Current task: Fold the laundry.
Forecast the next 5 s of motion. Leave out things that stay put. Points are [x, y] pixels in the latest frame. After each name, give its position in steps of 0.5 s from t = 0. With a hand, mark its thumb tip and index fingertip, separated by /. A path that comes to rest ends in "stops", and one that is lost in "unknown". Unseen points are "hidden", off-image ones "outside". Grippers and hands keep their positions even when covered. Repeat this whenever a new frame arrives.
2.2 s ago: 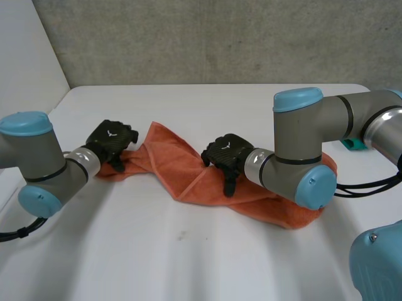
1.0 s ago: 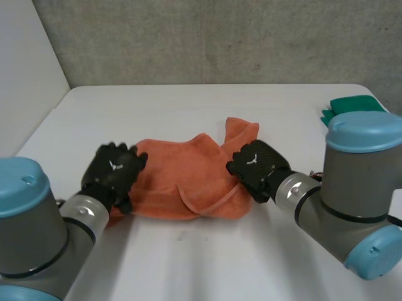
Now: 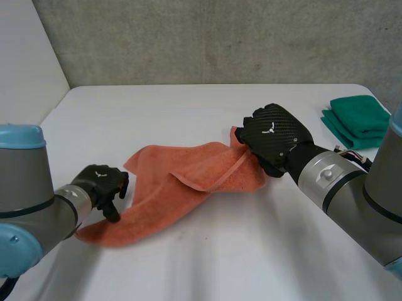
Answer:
orange towel: [180, 184] [181, 186] [187, 185] [201, 189] [201, 189] [193, 166] [201, 157] [192, 72] [195, 100] [204, 153] [211, 171]
left robot hand: [115, 218]/[122, 196] [110, 233]/[120, 210] [101, 201]/[111, 180] [90, 170]/[97, 150] [89, 169]/[95, 149] [63, 133]/[68, 113] [53, 122]/[57, 100] outside [85, 173]/[90, 158] [84, 167]/[90, 152] [82, 158]/[89, 141]
right robot hand: [272, 174]/[242, 140] [272, 178]/[242, 144] [273, 188]/[244, 153] [280, 182]/[249, 142] [266, 204]/[230, 182] [310, 130]/[300, 118] [372, 82]/[367, 64] outside [330, 146]/[319, 130] [335, 148]/[323, 131] [345, 152]/[330, 132]

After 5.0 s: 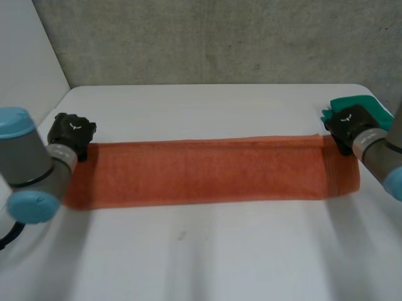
orange towel: [211, 171] [209, 168] [209, 167] [236, 171] [254, 177] [219, 176] stops
left robot hand: [82, 158]/[89, 141] [96, 158]/[104, 119] [106, 168]/[116, 117] [107, 186]/[119, 132] [105, 184]/[118, 129] [113, 179]/[127, 124] [156, 177]/[171, 128] [168, 175]/[180, 131] [173, 181]/[183, 135] [155, 181]/[160, 139] [151, 178]/[157, 132]
right robot hand: [345, 152]/[330, 132] [336, 159]/[321, 125] [331, 169]/[319, 137] [332, 177]/[326, 162] outside [182, 165]/[159, 164] [247, 195]/[226, 165] [284, 214]/[264, 166] [282, 212]/[261, 165] [282, 208]/[263, 169] [284, 200]/[270, 173]

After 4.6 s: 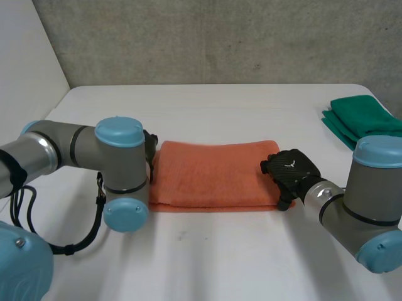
orange towel: [219, 177] [218, 177] [206, 172] [199, 183] [199, 183] [199, 183] [199, 183] [195, 183] [248, 156] [300, 129] [353, 102]
left robot hand: [151, 181]/[155, 139] [151, 177]/[157, 130] [139, 174]/[144, 117] [174, 179]/[180, 124] [167, 199]/[173, 147] [157, 156]/[170, 88] [171, 172]/[190, 103] [171, 173]/[190, 104] [171, 172]/[189, 103] stops
right robot hand: [282, 208]/[264, 170] [285, 198]/[271, 174] [187, 155]/[165, 163] [222, 189]/[203, 141] [234, 181]/[213, 134] [277, 169]/[266, 112] [242, 223]/[222, 177] [227, 217]/[212, 181] [280, 177]/[268, 146] [332, 136]/[323, 111] [385, 96]/[378, 75]

